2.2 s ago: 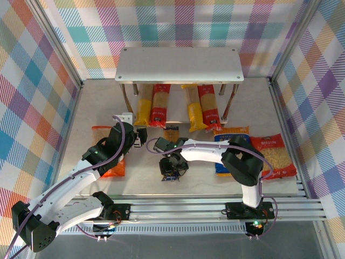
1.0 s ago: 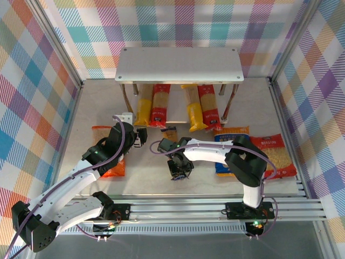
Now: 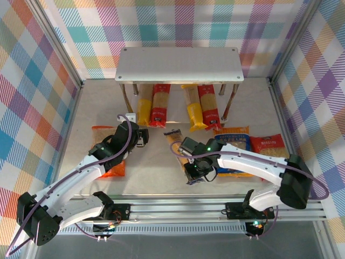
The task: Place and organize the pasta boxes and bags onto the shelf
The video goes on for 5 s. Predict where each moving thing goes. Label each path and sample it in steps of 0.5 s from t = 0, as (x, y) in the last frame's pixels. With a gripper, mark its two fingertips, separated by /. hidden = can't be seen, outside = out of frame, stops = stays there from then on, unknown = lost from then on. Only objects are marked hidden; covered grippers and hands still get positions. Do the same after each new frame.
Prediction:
spaghetti pack with dark blue ends: (184, 156) (187, 141) (183, 116) (179, 105) stops
robot's left gripper: (131, 131)/(144, 131) (131, 132)/(144, 132) (130, 134)/(142, 134) (129, 136)/(142, 135) (126, 137)/(139, 137) (120, 141)/(134, 140) (111, 145)/(128, 143) (103, 157)/(123, 151) (112, 155)/(129, 151) (117, 155)/(122, 154) (129, 155)/(129, 155)
robot's right gripper: (190, 176)/(195, 174) (191, 161)/(196, 160) (182, 130)/(187, 130) (177, 120)/(181, 120) (177, 119)/(182, 119) (174, 116)/(184, 115) (176, 117)/(190, 116) (183, 122)/(198, 120) (186, 122)/(201, 120) (187, 123)/(203, 121) (188, 122)/(205, 120)

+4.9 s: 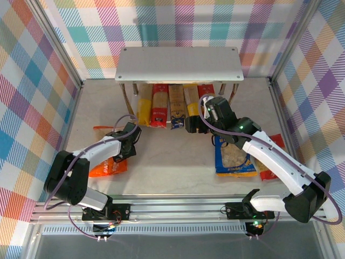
orange pasta bag: (109, 151) (137, 154) (148, 153) (157, 152) stops
blue pasta bag: (234, 152) (234, 152) (234, 152) (234, 152) (234, 152) (223, 154) (213, 157) (200, 154) (195, 153) stops
robot's left gripper: (124, 154)/(124, 154) (150, 158)/(150, 158) (167, 152)/(167, 152) (167, 150)/(175, 150) (160, 142)/(169, 142) (151, 142)/(161, 142) (149, 141)/(159, 142) (144, 140)/(155, 140) (142, 139)/(154, 139) (145, 141)/(156, 141) (147, 143)/(158, 144)
robot's right gripper: (188, 122)/(204, 120) (195, 125)/(214, 123) (220, 139)/(240, 140) (223, 152)/(242, 154) (223, 152)/(238, 155) (225, 153)/(225, 153) (211, 160)/(211, 160) (194, 155)/(194, 155) (187, 154)/(193, 154) (214, 143)/(228, 145) (244, 143)/(262, 150)

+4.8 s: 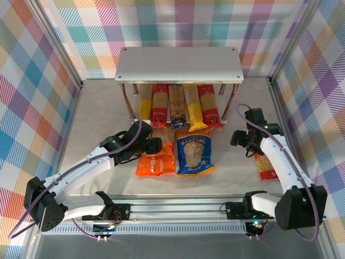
red pasta bag: (273, 156) (273, 156) (272, 156) (264, 155) (250, 153) (238, 151) (236, 151) stops
robot's right gripper: (236, 143)/(254, 149) (255, 143)/(273, 154) (260, 145)/(276, 157) (247, 142)/(260, 155) (231, 139)/(243, 151) (222, 138)/(231, 151) (235, 139)/(249, 149) (229, 151)/(247, 157) (228, 150)/(247, 154) (225, 149)/(244, 152) (225, 150)/(236, 153)

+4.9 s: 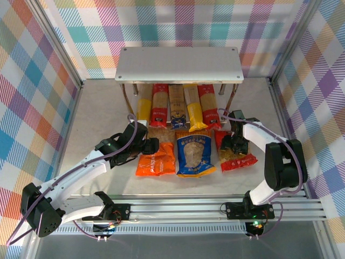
red pasta bag: (235, 149) (233, 149) (239, 152) (252, 141) (267, 100) (247, 74) (227, 49) (224, 52) (220, 55) stops
robot's right gripper: (225, 150)/(238, 153) (230, 150)/(230, 150) (238, 151)/(238, 151) (253, 140)/(254, 140) (271, 100)/(271, 100) (244, 55)/(244, 55) (229, 47)/(229, 47) (220, 47)/(220, 47) (215, 51)/(219, 52) (215, 48)/(227, 51) (222, 60)/(230, 62)

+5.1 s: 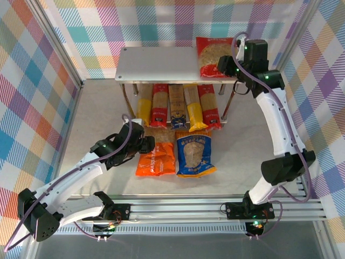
orange pasta bag: (157, 152) (157, 152) (157, 152) (157, 151) (158, 149) (159, 147) (158, 148) (152, 155) (145, 150) (141, 129) (141, 103)
robot's left gripper: (139, 141)/(151, 141) (136, 151)/(149, 150) (139, 154)/(155, 153) (147, 152)/(164, 152) (153, 150)/(164, 150) (158, 149)/(161, 149) (157, 152)/(159, 152) (151, 154)/(153, 155) (142, 145)/(144, 146) (133, 130)/(136, 131) (135, 97)/(137, 98)
robot's right gripper: (221, 63)/(230, 65) (222, 60)/(236, 62) (222, 90)/(237, 89) (224, 95)/(242, 93) (223, 96)/(241, 95) (223, 98)/(242, 97) (223, 99)/(242, 99) (217, 110)/(234, 112) (216, 113)/(232, 115) (210, 118)/(226, 120) (199, 122)/(216, 123)

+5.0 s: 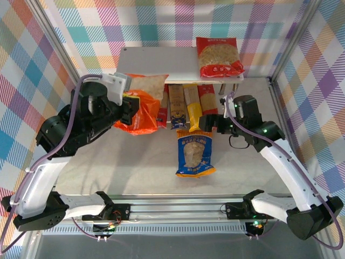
orange pasta bag: (141, 103) (140, 71) (135, 62) (143, 59) (148, 60) (148, 63) stops
robot's left gripper: (135, 97)/(137, 98) (138, 61)/(141, 61) (132, 51)/(135, 52) (140, 48)/(142, 48) (144, 50)/(146, 50) (139, 58)/(148, 62) (135, 61)/(150, 66) (116, 52)/(134, 55) (127, 125)/(137, 125) (143, 157)/(153, 158) (144, 155)/(154, 155)
robot's right gripper: (200, 122)/(216, 123) (185, 129)/(202, 128) (184, 128)/(201, 126) (181, 128)/(198, 127) (180, 129)/(197, 127) (180, 129)/(197, 128) (182, 130)/(200, 128) (188, 134)/(207, 132) (197, 154)/(216, 154) (189, 155)/(209, 154) (185, 150)/(204, 149)

